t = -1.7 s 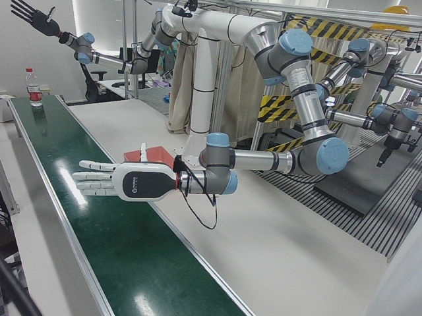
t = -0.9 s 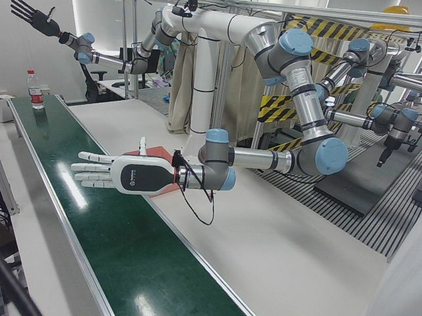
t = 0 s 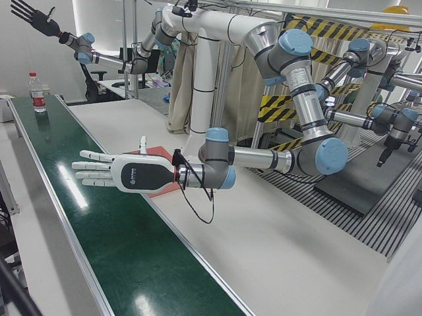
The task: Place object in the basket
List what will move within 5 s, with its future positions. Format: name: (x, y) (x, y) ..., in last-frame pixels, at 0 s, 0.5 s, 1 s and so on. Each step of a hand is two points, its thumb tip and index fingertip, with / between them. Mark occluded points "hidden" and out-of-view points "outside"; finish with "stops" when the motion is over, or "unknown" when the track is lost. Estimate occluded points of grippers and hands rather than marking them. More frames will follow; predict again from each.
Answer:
clear water bottle with red cap and label: (38, 93) (38, 95) (40, 97) (41, 99) (42, 101) (43, 102) (45, 104) (46, 106) (48, 108) (49, 110) (51, 112)
right hand: (144, 137)/(80, 153) (144, 138)/(80, 156) (144, 139)/(80, 156) (144, 138)/(80, 156) (144, 138)/(80, 155) (142, 139)/(80, 155) (141, 141)/(80, 155) (140, 142)/(80, 156) (140, 142)/(80, 157) (140, 144)/(80, 160) (139, 146)/(80, 162)

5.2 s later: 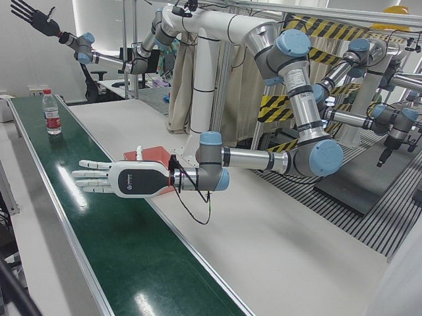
clear water bottle with red cap and label: (51, 113) (53, 115) (55, 118) (56, 120) (58, 123) (60, 125) (62, 128) (64, 130) (66, 133) (68, 137) (70, 140)
right hand: (139, 147)/(80, 163) (139, 148)/(80, 164) (139, 148)/(80, 165) (138, 149)/(80, 165) (138, 148)/(79, 165) (137, 148)/(78, 165) (134, 146)/(75, 164) (128, 142)/(69, 160) (122, 139)/(64, 155) (120, 139)/(63, 155) (118, 139)/(63, 155)

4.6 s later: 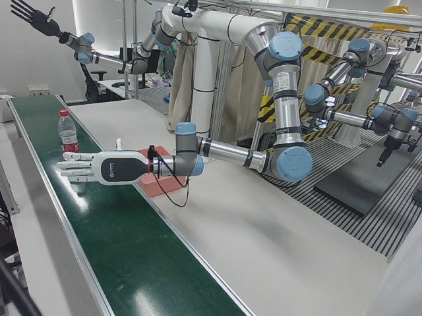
clear water bottle with red cap and label: (69, 138) (71, 141) (73, 144) (75, 147) (78, 151) (80, 155) (83, 157) (85, 159) (91, 153) (98, 140) (111, 134)
right hand: (119, 139)/(63, 155) (118, 140)/(62, 155) (117, 140)/(62, 156) (115, 141)/(61, 157) (111, 141)/(56, 157) (105, 142)/(51, 157) (100, 143)/(55, 155) (94, 145)/(64, 153) (96, 140)/(72, 145) (103, 129)/(80, 133) (115, 123)/(94, 127)

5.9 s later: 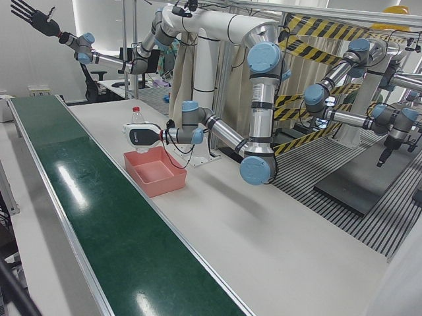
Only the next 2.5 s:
clear water bottle with red cap and label: (139, 131) (145, 140) (146, 150) (146, 162) (146, 165) (146, 165)
right hand: (143, 122)/(127, 126) (150, 131)/(130, 135) (160, 129)/(134, 136) (171, 122)/(138, 134) (176, 117)/(140, 130) (177, 115)/(141, 127)

